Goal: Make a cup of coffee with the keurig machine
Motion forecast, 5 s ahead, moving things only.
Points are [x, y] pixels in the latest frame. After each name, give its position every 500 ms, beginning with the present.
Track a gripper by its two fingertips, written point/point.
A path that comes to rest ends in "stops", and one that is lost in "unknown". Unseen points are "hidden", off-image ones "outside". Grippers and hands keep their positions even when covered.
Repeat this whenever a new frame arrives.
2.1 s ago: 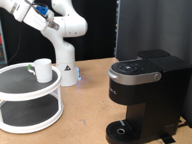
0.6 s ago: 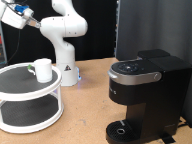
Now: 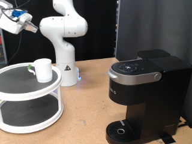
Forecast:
gripper: [38, 29]/[38, 29] [37, 32]/[37, 32] [35, 33]/[35, 33] [34, 33]/[34, 33] [35, 33]/[35, 33] [36, 38]/[36, 38] [35, 44]/[35, 44] [35, 49]/[35, 49] [33, 56]/[37, 51] [33, 62]/[37, 56] [33, 67]/[38, 61]

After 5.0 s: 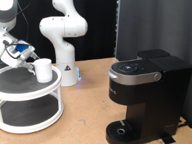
white mug with green-taped handle: [42, 70] [43, 70] [44, 68] [45, 68] [46, 58] [46, 48] [54, 56] [61, 64] [72, 66] [81, 69] [81, 73]
gripper: [33, 67]/[38, 61] [35, 69]/[40, 62] [36, 70]/[41, 63] [37, 68]/[39, 65] [38, 66]/[38, 65] [39, 53]/[39, 52] [40, 49]/[41, 48] [50, 57]/[50, 56] [55, 63]/[56, 62] [69, 66]/[70, 66] [73, 68]/[74, 68]

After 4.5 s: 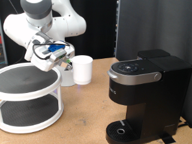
white mug with green-taped handle: [81, 69] [81, 73] [81, 77] [82, 85] [84, 92] [85, 98] [88, 102] [93, 106] [98, 107] [104, 108] [109, 110]
gripper: [69, 66]/[70, 66] [73, 68]/[74, 68] [73, 72]/[74, 72] [74, 76]/[75, 76] [76, 84]/[77, 83] [78, 90]/[78, 90] [79, 95]/[79, 95] [82, 100]/[83, 99] [87, 102]/[88, 102] [94, 102]/[94, 101] [98, 104]/[99, 103]

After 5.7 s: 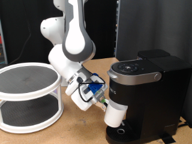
white mug with green-taped handle: [114, 112] [117, 116] [118, 120] stops
gripper: [105, 105]/[106, 105] [107, 109]/[107, 108] [110, 113]/[111, 112] [111, 115]/[111, 114] [108, 119]/[111, 113] [103, 114]/[108, 103] [100, 110]/[104, 99] [94, 101]/[98, 89] [92, 87]/[96, 74] [94, 78]/[96, 64] [91, 65]/[93, 52]

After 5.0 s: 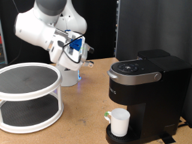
gripper: [91, 65]/[93, 52] [96, 64]/[94, 52] [98, 62]/[94, 52] [100, 61]/[93, 52] [97, 61]/[89, 52] [106, 47]/[96, 41] [104, 48]/[93, 40] [116, 44]/[103, 36] [128, 40]/[115, 33] [133, 44]/[119, 36] [135, 56]/[123, 48]

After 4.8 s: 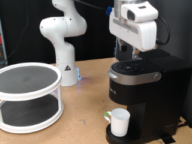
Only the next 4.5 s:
gripper: [134, 52]/[121, 43] [132, 60]/[125, 55] [128, 60]/[127, 60] [125, 61]/[125, 61] [126, 67]/[126, 67] [127, 68]/[127, 68] [123, 68]/[123, 68] [119, 67]/[119, 67] [118, 69]/[118, 69] [124, 71]/[124, 71]

